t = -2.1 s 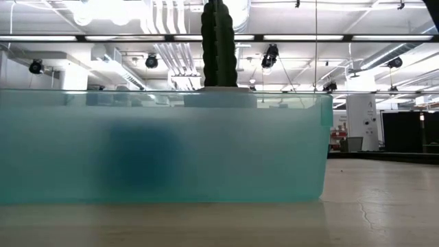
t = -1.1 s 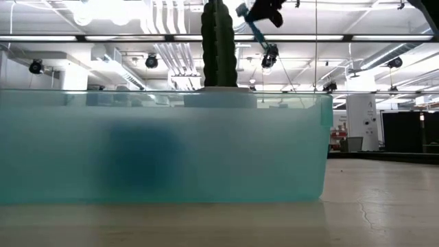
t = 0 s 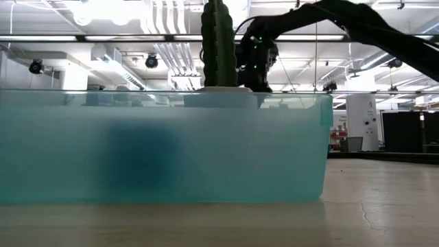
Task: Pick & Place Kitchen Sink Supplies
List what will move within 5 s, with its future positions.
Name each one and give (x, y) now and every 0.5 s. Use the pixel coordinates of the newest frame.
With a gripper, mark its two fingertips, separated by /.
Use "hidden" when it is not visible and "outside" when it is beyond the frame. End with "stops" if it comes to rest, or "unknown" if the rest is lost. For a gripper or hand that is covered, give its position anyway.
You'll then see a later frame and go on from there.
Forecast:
robot's left gripper: outside outside outside outside outside outside (57, 21)/(84, 20) outside outside outside outside
robot's right gripper: (253, 114)/(254, 114) (252, 128)/(253, 128) (250, 127)/(252, 128) (255, 96)/(259, 97) (257, 18)/(259, 20) outside outside outside stops

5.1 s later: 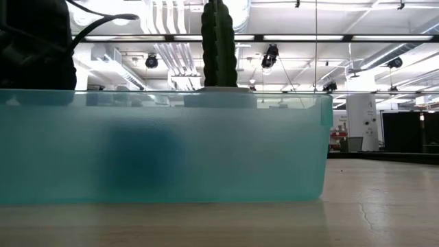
robot's left gripper: outside outside outside (76, 71)/(81, 69) outside outside outside outside outside outside outside

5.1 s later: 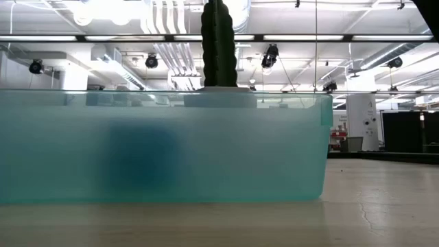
robot's right gripper: outside outside (244, 16)/(245, 16) (252, 68)/(252, 68) (266, 117)/(267, 117) (275, 136)/(275, 136) (266, 110)/(270, 111) (261, 32)/(265, 36) outside outside outside

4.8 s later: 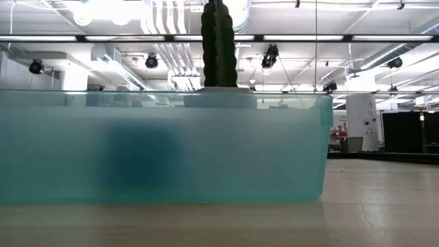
robot's left gripper: outside outside outside (119, 19)/(119, 19) (115, 33)/(115, 33) (116, 62)/(116, 62) (116, 68)/(116, 68) stops
robot's right gripper: outside outside (312, 10)/(312, 10) (333, 33)/(333, 33) (342, 58)/(342, 58) (340, 76)/(340, 77) stops

